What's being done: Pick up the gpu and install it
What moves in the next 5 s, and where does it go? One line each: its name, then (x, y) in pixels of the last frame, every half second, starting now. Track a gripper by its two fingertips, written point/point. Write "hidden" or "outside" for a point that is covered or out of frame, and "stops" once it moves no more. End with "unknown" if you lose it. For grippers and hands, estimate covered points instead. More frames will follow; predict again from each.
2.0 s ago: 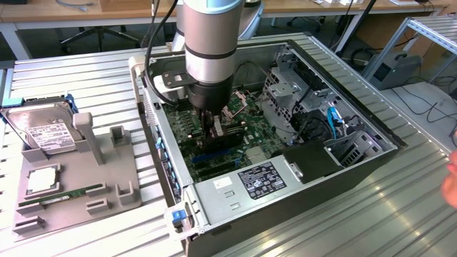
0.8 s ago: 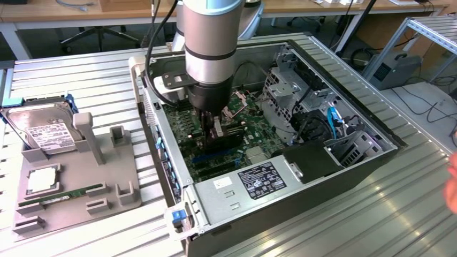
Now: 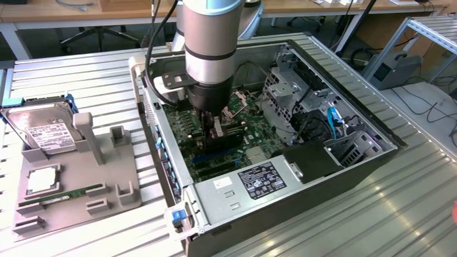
gripper: (206, 140)/(209, 146) (207, 140)/(209, 146) (207, 141)/(209, 147) (206, 141)/(209, 147) (206, 141)/(209, 147) (206, 141)/(209, 147) (206, 138)/(210, 149) (206, 138)/(210, 149) (206, 134)/(211, 145) (207, 128)/(212, 140) (208, 127)/(212, 137)

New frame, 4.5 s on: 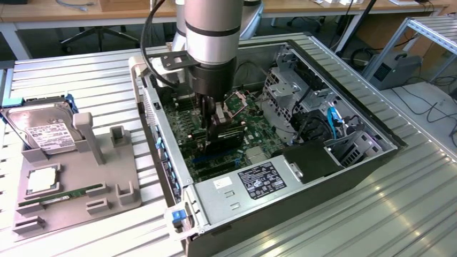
gripper: (207, 128)/(212, 140) (208, 127)/(212, 137) (215, 130)/(216, 131) (223, 128)/(223, 129) (231, 127)/(231, 127) (231, 126)/(231, 127) (231, 126)/(231, 127) (218, 131)/(218, 131) (199, 142)/(199, 142) (206, 140)/(207, 141) (211, 139)/(212, 139)

